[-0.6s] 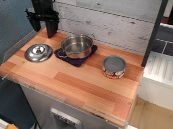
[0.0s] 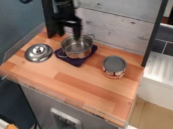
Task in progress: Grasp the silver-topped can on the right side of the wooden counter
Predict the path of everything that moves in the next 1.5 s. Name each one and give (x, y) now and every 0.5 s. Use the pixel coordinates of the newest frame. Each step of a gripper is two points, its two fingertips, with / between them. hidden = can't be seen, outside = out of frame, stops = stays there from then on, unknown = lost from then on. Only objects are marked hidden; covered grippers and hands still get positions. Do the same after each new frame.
black robot gripper: (61, 36)/(77, 40) (97, 42)/(114, 49) (109, 51)/(126, 60) (110, 58)/(126, 67)

